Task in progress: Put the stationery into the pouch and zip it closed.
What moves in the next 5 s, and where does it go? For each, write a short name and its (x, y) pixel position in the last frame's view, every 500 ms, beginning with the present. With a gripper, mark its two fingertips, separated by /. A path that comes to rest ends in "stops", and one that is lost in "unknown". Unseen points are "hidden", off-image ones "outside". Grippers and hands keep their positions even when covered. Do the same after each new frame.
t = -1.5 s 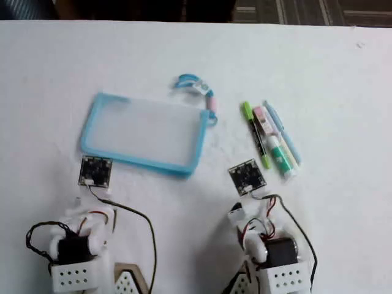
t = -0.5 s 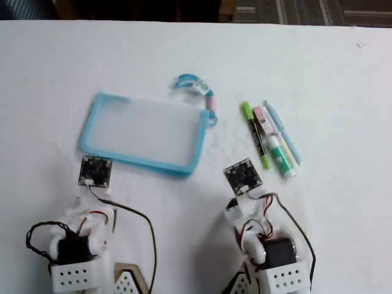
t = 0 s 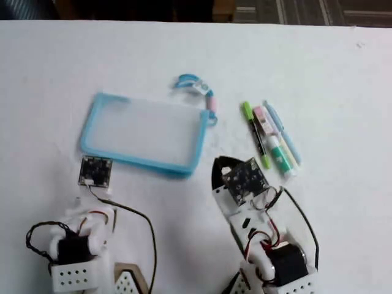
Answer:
translucent blue zip pouch: (145, 134) (145, 134) (145, 134) (145, 134) (145, 135) (136, 138) (116, 132) (111, 143) (153, 138) (151, 147) (156, 149)
left gripper: (92, 201)/(98, 202) (92, 201)/(98, 202) (92, 201)/(98, 202) (92, 201)/(98, 202) (92, 201)/(98, 202) (92, 201)/(98, 202) (92, 201)/(98, 202) (92, 201)/(98, 202) (88, 198)/(97, 199) (47, 149)/(67, 144) (79, 134)/(108, 125)
right gripper: (216, 159)/(221, 157) (211, 140)/(221, 137) (207, 121)/(221, 117) (204, 107)/(220, 102) (209, 110)/(216, 108) (192, 104)/(198, 102) (164, 69)/(170, 65) (136, 53)/(142, 49) (141, 54)/(147, 50) (142, 69)/(148, 65) (152, 67)/(158, 63)

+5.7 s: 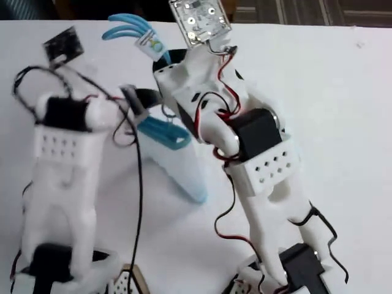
translucent blue zip pouch: (163, 151) (145, 136) (132, 130) (131, 135) stops
left gripper: (126, 113)/(167, 98) (122, 99)/(142, 91) (123, 98)/(129, 97) (126, 106)/(133, 105) (128, 108)/(134, 108) (128, 109)/(134, 109) (124, 103)/(130, 102) stops
right gripper: (165, 64)/(171, 60) (165, 66)/(171, 62) (171, 103)/(177, 99) (196, 127)/(208, 124) (229, 130)/(249, 126) (259, 135)/(286, 131) (262, 151)/(292, 141) (225, 155)/(257, 141) (187, 160)/(223, 141) (157, 162)/(194, 139) (155, 157)/(193, 129)

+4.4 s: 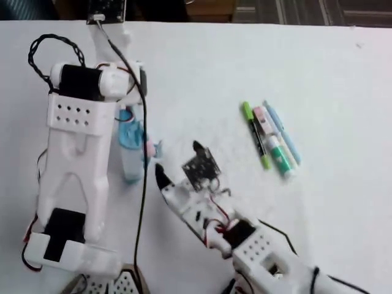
left gripper: (124, 103)/(130, 102) (124, 103)/(130, 102) (124, 103)/(130, 102) (124, 103)/(130, 102) (124, 103)/(130, 102) (124, 103)/(130, 102) (124, 103)/(130, 102) (124, 103)/(130, 102) (114, 100)/(120, 99) stops
right gripper: (157, 164)/(195, 141) (155, 158)/(193, 131) (153, 152)/(192, 121) (156, 123)/(196, 94) (158, 93)/(200, 67) (160, 106)/(203, 80) (162, 130)/(206, 103) (169, 143)/(213, 112) (171, 141)/(187, 125) (167, 134)/(189, 110) (160, 130)/(164, 126)

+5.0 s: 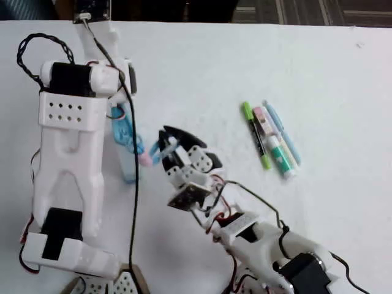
translucent blue zip pouch: (125, 136) (130, 130) (136, 125) (141, 119) (165, 131) (154, 131) (152, 131) (151, 130) (149, 127) (147, 124) (145, 121)
left gripper: (114, 100)/(120, 99) (105, 92)/(126, 85) (95, 85)/(133, 71) (86, 77)/(139, 57) (69, 136)/(134, 117) (95, 140)/(156, 130) (116, 130)/(174, 119) (124, 124)/(179, 118) (123, 121)/(165, 119) (120, 120)/(146, 120) (117, 119)/(126, 121)
right gripper: (160, 130)/(164, 126) (168, 89)/(172, 87) (175, 49)/(181, 47) (182, 9)/(189, 7) (164, 0)/(171, 0) (132, 0)/(140, 0) (124, 0)/(132, 0) (125, 0)/(133, 0) (153, 0)/(161, 0) (188, 0)/(195, 0) (222, 0)/(228, 0)

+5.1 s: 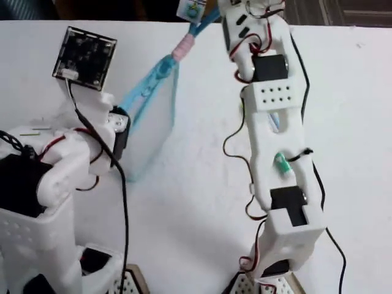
translucent blue zip pouch: (145, 121) (144, 125) (142, 128) (140, 127) (129, 123) stops
green and black marker: (256, 135) (256, 135) (256, 135) (256, 135) (256, 135) hidden hidden hidden (252, 135) (247, 136) (248, 117)
left gripper: (116, 118)/(123, 121) (108, 119)/(114, 122) (100, 119)/(106, 122) (96, 121)/(102, 124) (92, 110)/(98, 113) (92, 107)/(98, 110) (92, 110)/(98, 113) (92, 113)/(98, 116) stops
right gripper: (229, 0)/(235, 0) (246, 7)/(252, 7) (259, 18)/(266, 16) (258, 38)/(264, 37) (236, 107)/(265, 87) (240, 154)/(279, 116) (240, 144)/(272, 116) (239, 134)/(264, 115) (239, 124)/(257, 114) (239, 125)/(247, 121) (241, 109)/(247, 105)

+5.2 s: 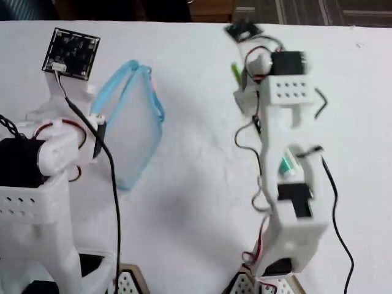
green and black marker: (251, 105) (222, 62) (164, 31) (133, 39) (126, 57) (153, 122) (167, 154) (163, 149) (163, 149) (171, 147) (181, 111)
right gripper: (244, 98)/(251, 95) (219, 61)/(227, 60) (161, 18)/(170, 14) (126, 43)/(136, 40) (119, 66)/(128, 63) (118, 85)/(137, 78) (148, 86)/(172, 78) (188, 87)/(211, 81) (160, 129)/(183, 126) (170, 126)/(183, 124) (182, 89)/(190, 89)

